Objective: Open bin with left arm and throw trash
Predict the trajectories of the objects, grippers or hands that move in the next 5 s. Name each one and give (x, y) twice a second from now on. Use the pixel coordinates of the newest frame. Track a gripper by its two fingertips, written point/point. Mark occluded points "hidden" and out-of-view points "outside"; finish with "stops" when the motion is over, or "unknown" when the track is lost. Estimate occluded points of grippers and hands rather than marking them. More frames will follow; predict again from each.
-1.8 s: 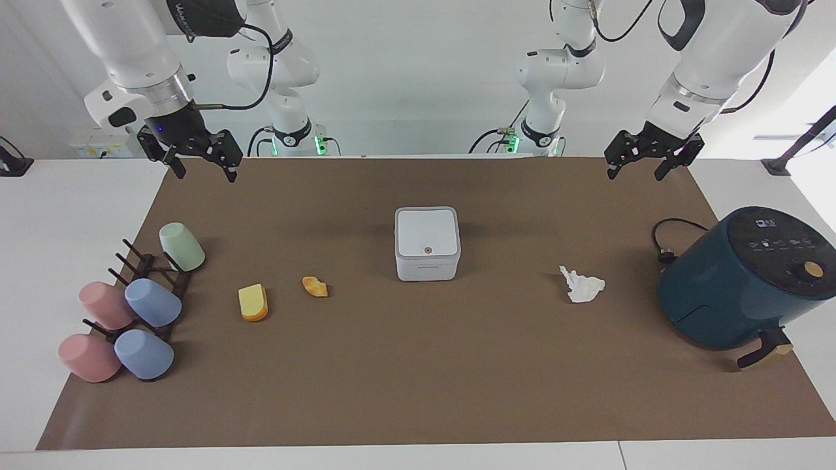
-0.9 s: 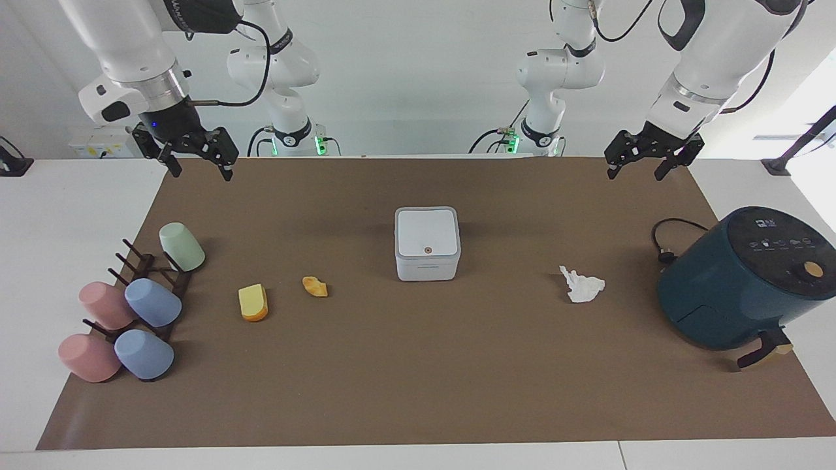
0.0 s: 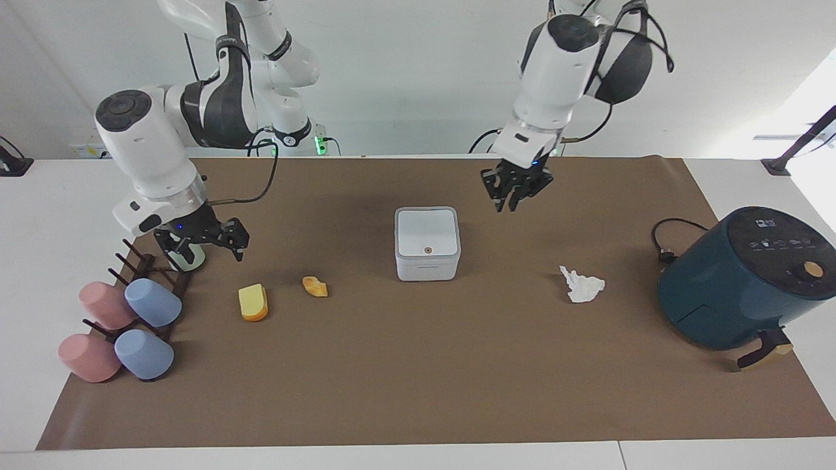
large yellow fruit peel: (253, 303) (253, 303) (253, 303) (253, 304) (249, 297) (247, 275) (259, 257) (323, 251) (398, 247) (419, 238) (427, 235)
robot's left gripper: (499, 210)/(513, 209) (443, 241)/(443, 241) (431, 248)/(431, 248) (429, 252)/(430, 252) (430, 253)/(430, 253) (429, 253)/(429, 253) (448, 238)/(449, 238) (534, 236)/(539, 235) (560, 260)/(594, 259) (565, 282)/(598, 279) (570, 290)/(588, 288)
robot's right gripper: (193, 260)/(239, 258) (215, 281)/(257, 274) (224, 296)/(264, 287) (234, 308)/(268, 299) (247, 302)/(253, 300) (247, 270)/(250, 269) (246, 253)/(249, 252) (319, 246)/(323, 246) (407, 247)/(410, 247) (422, 232)/(425, 232) (416, 226)/(428, 228)

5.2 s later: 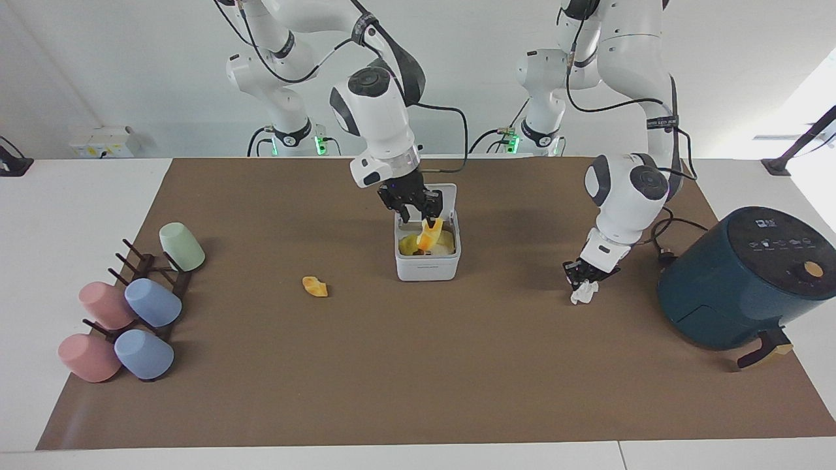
large yellow fruit peel: (430, 235) (417, 231) stops
crumpled white tissue: (583, 289) (583, 288) (520, 257) (446, 229) (432, 230) (430, 233) (430, 228) (429, 225) stops
robot's left gripper: (576, 290)/(583, 290) (585, 289)/(586, 289) (544, 261)/(545, 261) (441, 226)/(443, 226) (425, 231)/(426, 230) (425, 236)/(426, 236) (416, 232)/(434, 231) (410, 225)/(445, 223) (477, 224)/(514, 218) (590, 200)/(631, 200) (609, 184)/(652, 183)
robot's right gripper: (409, 222)/(431, 226) (375, 222)/(413, 228) (302, 249)/(344, 254) (273, 236)/(317, 240) (267, 228)/(311, 232) (243, 221)/(289, 225) (193, 191)/(239, 194) (187, 176)/(234, 179) (187, 177)/(234, 180) (186, 177)/(233, 180) (206, 217)/(252, 218)

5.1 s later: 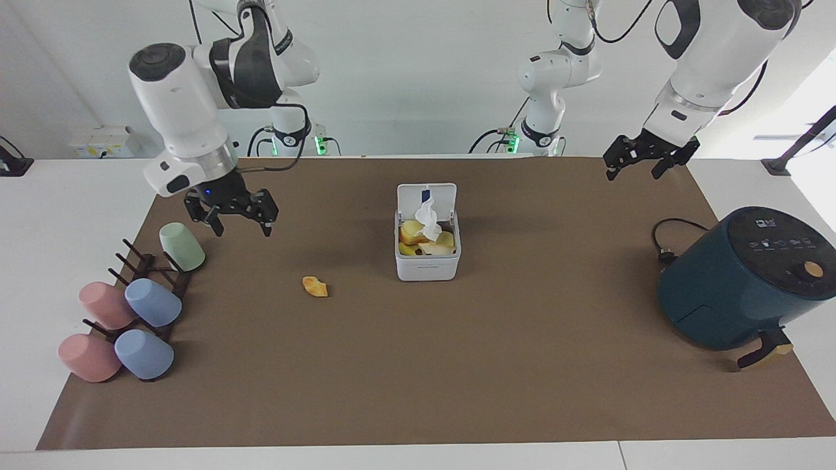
small orange peel: (315, 286) (315, 286) (315, 286) (315, 286) (317, 287) (337, 281) (390, 251) (424, 239) (435, 239) (435, 241) (428, 240)
crumpled white tissue: (427, 219) (427, 219) (427, 219) (427, 219) (427, 219) (427, 219) (428, 220) (435, 222) (448, 225) stops
robot's right gripper: (222, 233)/(267, 233) (251, 266)/(293, 263) (280, 280)/(319, 273) (296, 292)/(331, 281) (309, 293)/(322, 289) (333, 284)/(335, 283) (390, 249)/(393, 249) (420, 237)/(423, 237) (437, 237)/(439, 237) (412, 234)/(430, 239) (338, 227)/(374, 235)

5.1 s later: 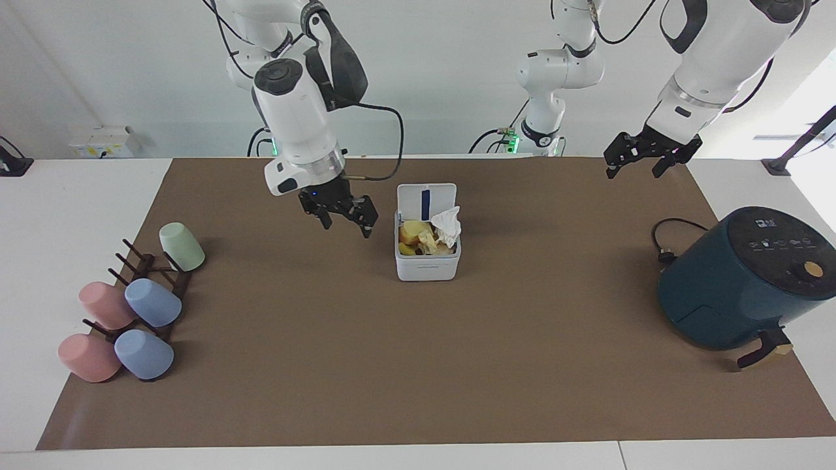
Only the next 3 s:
robot's right gripper: (330, 227)/(366, 235) (273, 237)/(315, 243) (256, 226)/(299, 232) (231, 212)/(276, 217) (205, 204)/(250, 207) stops

